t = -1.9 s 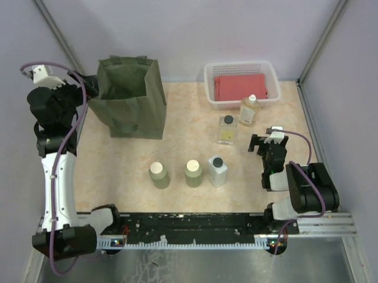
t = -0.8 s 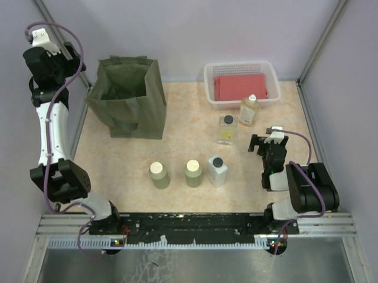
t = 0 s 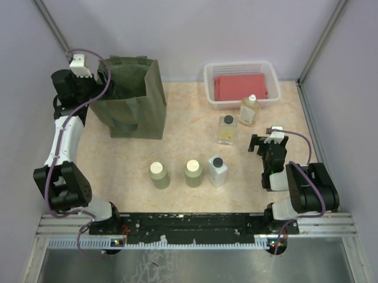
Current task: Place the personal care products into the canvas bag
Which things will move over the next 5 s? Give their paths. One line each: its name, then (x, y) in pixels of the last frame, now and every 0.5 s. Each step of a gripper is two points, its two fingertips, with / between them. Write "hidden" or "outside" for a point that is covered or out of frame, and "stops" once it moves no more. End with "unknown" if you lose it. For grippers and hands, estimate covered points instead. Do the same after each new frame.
olive green canvas bag: (131, 97) (131, 97) (137, 99) (138, 99) (137, 99) (139, 101) (157, 112) (172, 120) (179, 123) (176, 124) (175, 123)
robot's left gripper: (96, 81)/(115, 81) (96, 83)/(116, 84) (109, 60)/(131, 66) (129, 77)/(148, 83) (140, 81)/(157, 88) (150, 99)/(164, 107) (169, 110)/(181, 122) (185, 124)/(197, 137) (183, 121)/(197, 135) (166, 86)/(185, 100) (134, 91)/(156, 100)
robot's right gripper: (254, 137)/(274, 138) (254, 137)/(274, 138) (254, 137)/(274, 138) (254, 137)/(274, 138) (254, 137)/(274, 138) (254, 137)/(274, 138) (254, 137)/(274, 138) (254, 137)/(274, 138) (254, 137)/(274, 138) (254, 131)/(275, 133) (257, 110)/(279, 112)

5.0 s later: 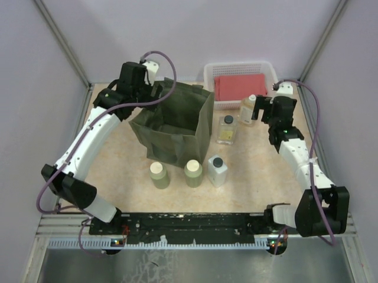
amber bottle with white cap: (249, 111) (248, 111) (248, 111) (245, 113) (246, 119) (240, 86) (218, 48) (188, 72) (178, 103) (173, 109) (174, 119)
robot's left gripper: (132, 93)/(154, 102) (136, 107)/(149, 112) (141, 106)/(147, 109) (141, 107)/(147, 109) (141, 108)/(148, 110) (143, 108)/(149, 110) (145, 108)/(150, 110) (148, 110)/(149, 110) (150, 110)/(150, 110) stops
robot's right gripper: (257, 109)/(279, 112) (250, 101)/(271, 102) (244, 111)/(263, 108) (242, 106)/(250, 104) (241, 113)/(251, 111) (242, 95)/(253, 93) (219, 44)/(229, 38) (184, 66)/(191, 59) (171, 97)/(178, 91) (164, 107)/(171, 100) (166, 116)/(173, 109)

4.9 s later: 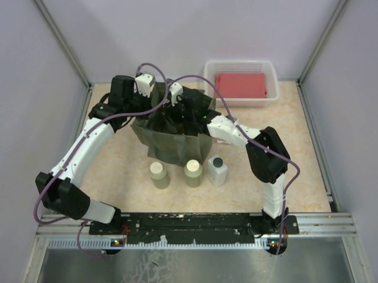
amber bottle with white cap: (174, 119) (176, 122) (178, 124) stops
clear square bottle with yellow label: (226, 130) (226, 130) (226, 130) (226, 130) (226, 130) (226, 130) (224, 130) (240, 116) (226, 68) (195, 90) (188, 105)
robot's right gripper: (165, 115)/(173, 109) (164, 116)/(174, 107) (161, 110)/(177, 96) (205, 97)/(229, 86) (233, 116)/(251, 106) (221, 128)/(235, 116) (223, 127)/(228, 123) (235, 115)/(244, 110) (224, 64)/(234, 57) (194, 86)/(201, 78) (184, 103)/(190, 96)

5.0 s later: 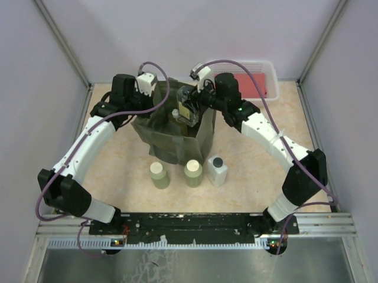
clear square bottle with yellow label: (188, 106) (193, 117) (193, 121) (193, 124) (198, 125) stops
white bottle with dark cap: (217, 171) (217, 171) (217, 171) (217, 171) (217, 171) (217, 171) (217, 171) (218, 171) (221, 162) (202, 106) (195, 108)
robot's right gripper: (183, 103)/(190, 96) (185, 111)/(192, 105) (183, 116)/(190, 110) (185, 123)/(193, 115) (184, 101)/(202, 86) (210, 131)/(231, 119) (212, 160)/(230, 149) (209, 170)/(221, 161) (219, 162)/(228, 155) (204, 97)/(215, 88) (187, 104)/(196, 96)

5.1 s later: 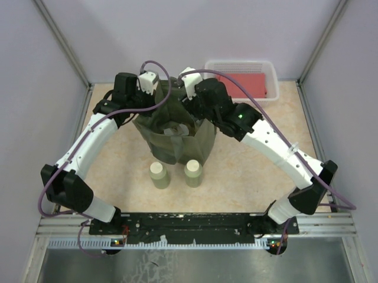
white bottle with dark cap: (195, 111) (197, 110) (198, 109) (181, 112) (175, 115) (185, 121) (178, 120) (179, 120) (174, 121) (172, 122) (170, 123)
robot's right gripper: (190, 106)/(199, 98) (201, 102)/(212, 98) (190, 99)/(201, 95) (172, 102)/(181, 97) (167, 104)/(176, 99) (176, 112)/(185, 108) (168, 107)/(176, 103) (168, 107)/(177, 104) (169, 106)/(179, 106) (165, 107)/(175, 109) (164, 111)/(173, 112)

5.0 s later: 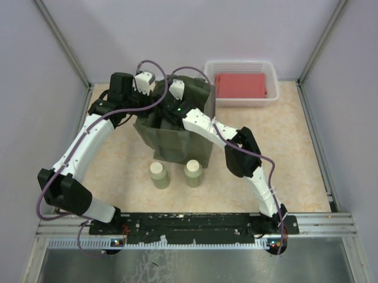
white bottle with dark cap: (169, 123) (174, 126) (176, 129) (176, 129) (176, 129) (176, 129) (176, 129) (176, 129) (176, 129) (175, 127) hidden
green bottle with cream cap: (193, 173) (193, 173) (193, 173) (193, 173) (193, 173) (193, 173) (195, 171) (199, 164) (204, 158) (210, 128) (194, 94)
robot's right gripper: (164, 112)/(173, 113) (166, 125)/(186, 122) (187, 97)/(212, 95) (193, 141)/(217, 130) (193, 190)/(210, 174) (186, 183)/(201, 165) (185, 180)/(199, 163) (186, 177)/(196, 165) (199, 171)/(212, 160) (209, 125)/(225, 117) (193, 83)/(209, 74)

